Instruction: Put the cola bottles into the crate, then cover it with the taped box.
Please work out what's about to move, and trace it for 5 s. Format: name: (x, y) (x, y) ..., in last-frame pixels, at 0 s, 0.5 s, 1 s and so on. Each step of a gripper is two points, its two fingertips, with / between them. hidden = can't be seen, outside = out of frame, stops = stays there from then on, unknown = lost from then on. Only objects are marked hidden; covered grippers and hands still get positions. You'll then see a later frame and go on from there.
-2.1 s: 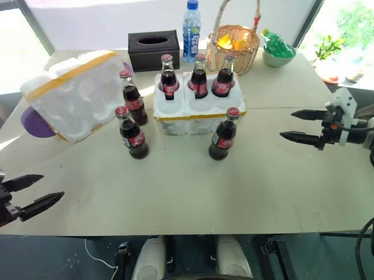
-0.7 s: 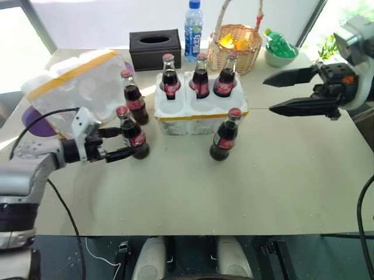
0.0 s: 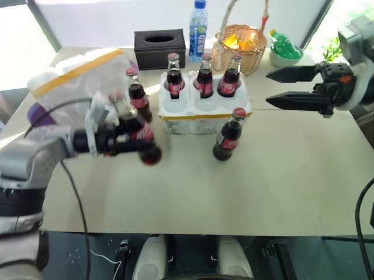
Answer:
glass cola bottle: (138, 131) (192, 65) (204, 81) (210, 92) (212, 96) (212, 96) (212, 96) (212, 96) (212, 96) (211, 96) (208, 96)
glass cola bottle: (139, 99) (139, 99) (140, 98) (142, 98) (140, 93) (135, 80) (129, 67) (146, 58) (171, 82) (176, 96) (174, 96)
left gripper: (147, 133)/(157, 145) (202, 69)/(212, 76) (179, 87)/(191, 98) (144, 102)/(159, 117) (120, 100)/(139, 113) (126, 91)/(141, 103) (132, 81)/(143, 92) (151, 69)/(160, 80) (170, 83)/(181, 99) (174, 97)/(185, 114) (163, 116)/(170, 137)
right gripper: (265, 76)/(265, 100) (271, 77)/(265, 99) (273, 86)/(263, 107) (272, 93)/(261, 113) (270, 94)/(259, 114) (270, 91)/(259, 112) (270, 88)/(260, 111) (273, 87)/(262, 110) (276, 87)/(264, 109) (270, 101)/(257, 120) (256, 133)/(240, 147)

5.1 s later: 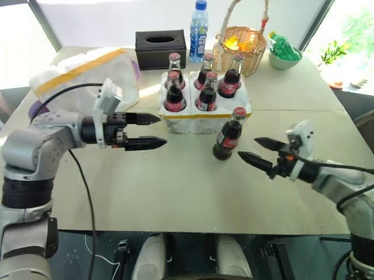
glass cola bottle: (228, 135) (233, 131) (242, 110) (236, 103) (229, 96) (233, 95) (237, 96) stops
white foam box with yellow tape: (83, 93) (83, 93) (82, 93) (79, 94) (77, 94) (80, 94) (85, 93) (87, 92) (88, 90) (89, 88) (118, 70)
left gripper: (161, 120)/(167, 141) (164, 116)/(172, 139) (152, 112)/(161, 135) (107, 107)/(119, 130) (62, 102)/(77, 124) (29, 104)/(42, 124) (32, 104)/(42, 125) (26, 99)/(39, 121) (36, 101)/(46, 122) (46, 103)/(53, 123) (70, 83)/(76, 101)
right gripper: (254, 139)/(237, 152) (239, 129)/(223, 139) (243, 105)/(228, 114) (261, 81)/(245, 94) (279, 58)/(261, 73) (274, 67)/(262, 86) (266, 83)/(258, 104) (271, 87)/(261, 106) (271, 88)/(261, 107) (272, 89)/(261, 107) (274, 91)/(262, 108)

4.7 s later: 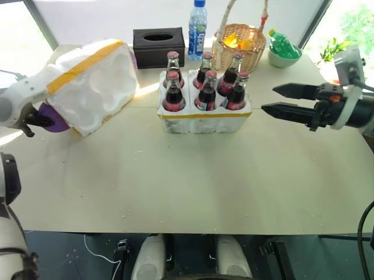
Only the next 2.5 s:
white foam box with yellow tape: (89, 87) (138, 59) (187, 30) (209, 44) (209, 67) (209, 76)
left gripper: (48, 104)/(54, 123) (85, 69)/(90, 86) (122, 35)/(126, 49) (138, 43)/(142, 63) (133, 60)/(139, 89) (117, 71)/(132, 98)
right gripper: (272, 89)/(261, 107) (274, 92)/(262, 109) (277, 95)/(264, 110) (284, 97)/(270, 112) (291, 102)/(275, 116) (296, 104)/(280, 118)

